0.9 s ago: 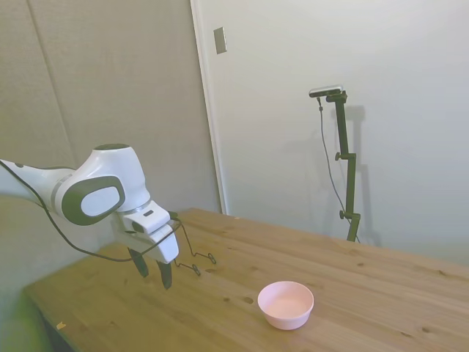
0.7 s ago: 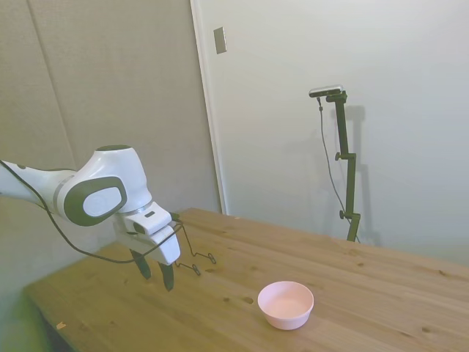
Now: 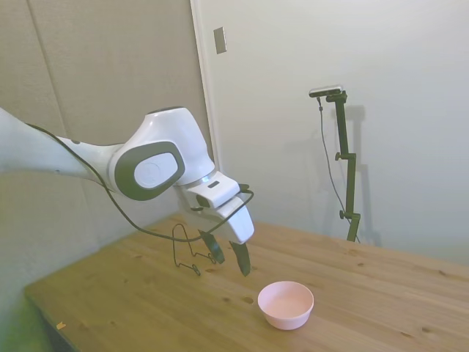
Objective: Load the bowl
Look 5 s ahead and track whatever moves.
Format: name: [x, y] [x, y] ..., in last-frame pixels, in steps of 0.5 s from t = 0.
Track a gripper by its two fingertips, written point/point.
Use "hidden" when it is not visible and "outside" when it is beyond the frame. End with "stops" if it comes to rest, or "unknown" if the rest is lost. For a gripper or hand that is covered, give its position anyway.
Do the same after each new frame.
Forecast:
pink bowl: [286, 305] [286, 305] [286, 305] [286, 305] [286, 305] [277, 291] [265, 274] [238, 241] [209, 233] [200, 234] [193, 235]
gripper: [245, 272]/[222, 261] [276, 283]/[253, 272] [285, 303]/[263, 290] [285, 307]/[264, 294] [279, 305]/[268, 297] [275, 301]/[272, 298] [266, 283]/[266, 283] [226, 234]/[226, 234] [200, 227]/[200, 227] [189, 225]/[189, 225] [180, 224]/[180, 224]

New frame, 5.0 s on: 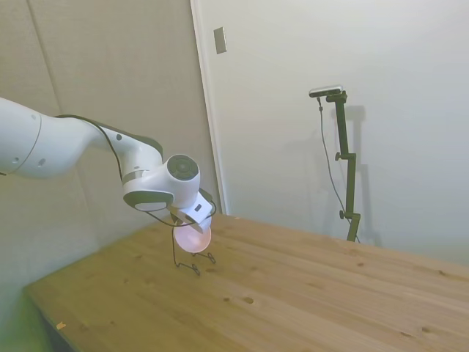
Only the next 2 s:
pink bowl: [193, 235] [192, 241] [194, 246] stops
gripper: [180, 224]/[180, 224] [180, 231]/[180, 231] [181, 234]/[181, 234] stops

